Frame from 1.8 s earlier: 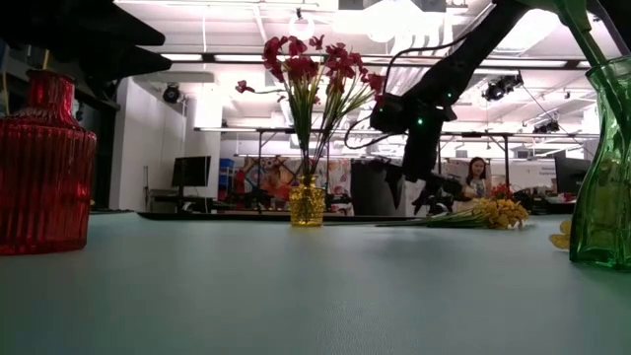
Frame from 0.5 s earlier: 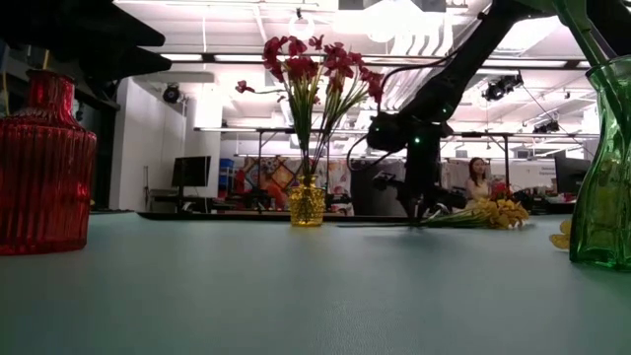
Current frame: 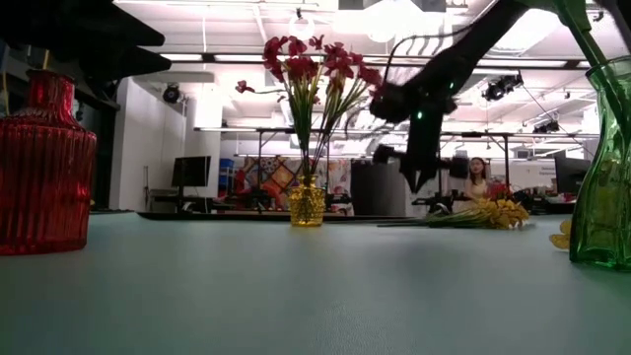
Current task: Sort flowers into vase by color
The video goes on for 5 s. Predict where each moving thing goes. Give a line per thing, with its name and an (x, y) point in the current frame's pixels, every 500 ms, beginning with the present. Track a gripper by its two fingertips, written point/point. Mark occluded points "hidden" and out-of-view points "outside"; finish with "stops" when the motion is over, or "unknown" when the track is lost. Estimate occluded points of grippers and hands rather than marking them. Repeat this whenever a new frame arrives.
robot's right gripper: (416, 191)/(416, 191) (419, 187)/(419, 187) (412, 206)/(420, 208) (410, 200)/(417, 202) (414, 215)/(414, 215) (413, 215)/(413, 215) (410, 224)/(410, 224) (419, 203)/(419, 203) (412, 199)/(420, 200) (402, 194)/(427, 201) (404, 205)/(427, 215)

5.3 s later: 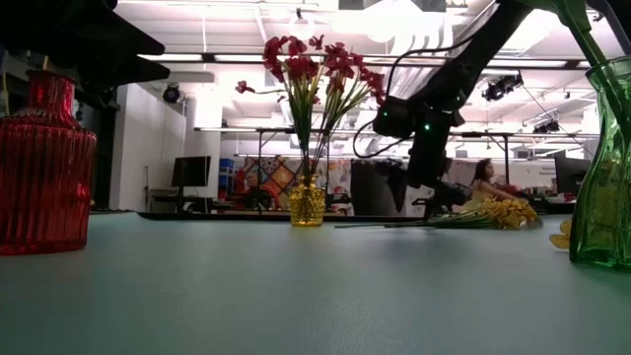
long-stemmed single flower: (449, 222) (449, 222) (449, 222) (448, 220) (446, 214) (444, 208) (440, 151) (435, 95) (428, 31) hidden hidden
robot's left gripper: (169, 72)/(164, 54) (169, 73)/(164, 54) (169, 74)/(163, 55) (167, 74)/(160, 56) (167, 77)/(161, 59) (167, 77)/(161, 59) (168, 74)/(162, 56) (169, 72)/(164, 54) (171, 73)/(167, 55) (173, 63)/(170, 42) (203, 59)/(204, 38)
robot's right gripper: (403, 211)/(425, 221) (405, 212)/(429, 221) (407, 213)/(430, 222) (411, 215)/(434, 224) (429, 231)/(438, 234) (427, 204)/(428, 204) (430, 137)/(430, 137) (447, 87)/(447, 87) (449, 7)/(449, 7) outside outside

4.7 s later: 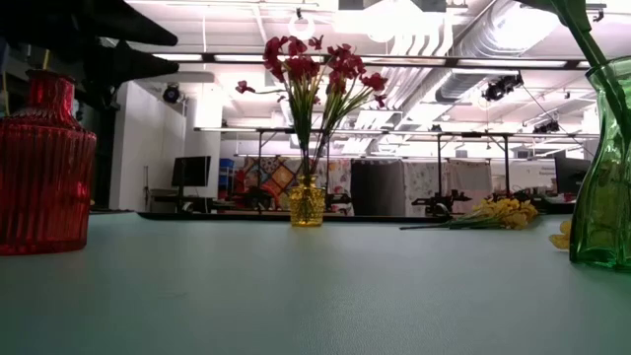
robot's left gripper: (178, 67)/(177, 45) (223, 52)/(224, 30) (290, 4)/outside (333, 18)/outside (335, 20)/outside (335, 18)/outside outside outside outside outside outside

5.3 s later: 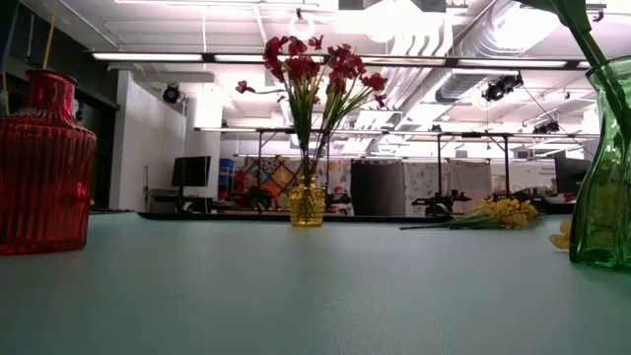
long-stemmed single flower: hidden hidden hidden hidden hidden hidden (616, 11) (601, 21) (594, 29) (588, 35) (590, 35)

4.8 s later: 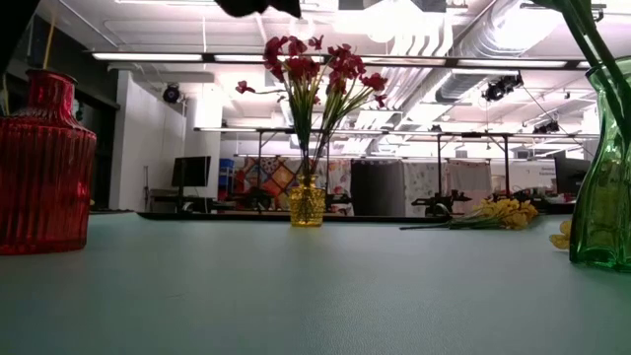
long-stemmed single flower: (590, 35) (590, 37) (590, 46) (591, 47) (591, 47) (591, 47) (591, 47) (591, 47) (595, 47) (601, 47) (601, 47)

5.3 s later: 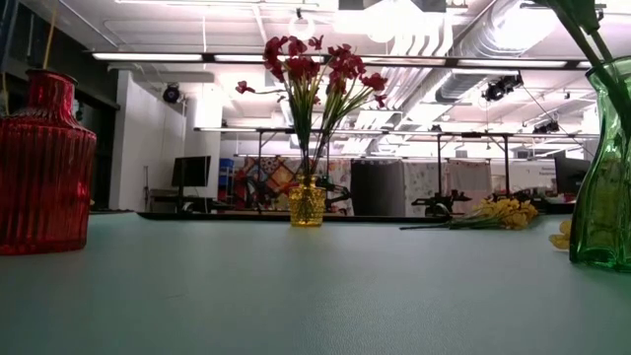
yellow flower bunch: (483, 216) (483, 216) (483, 216) (483, 216) (483, 216) (483, 216) (483, 216) (483, 216) (479, 216) (471, 217) (466, 208)
robot's left gripper: outside outside outside outside outside outside (238, 2)/(238, 2) (239, 11)/(239, 11) (239, 15)/(239, 15) stops
robot's right gripper: outside outside outside outside outside (480, 13)/(489, 27) (496, 116)/(513, 119) (479, 182)/(495, 183) (454, 226)/(469, 228) (442, 223)/(458, 227) (461, 222)/(462, 223)

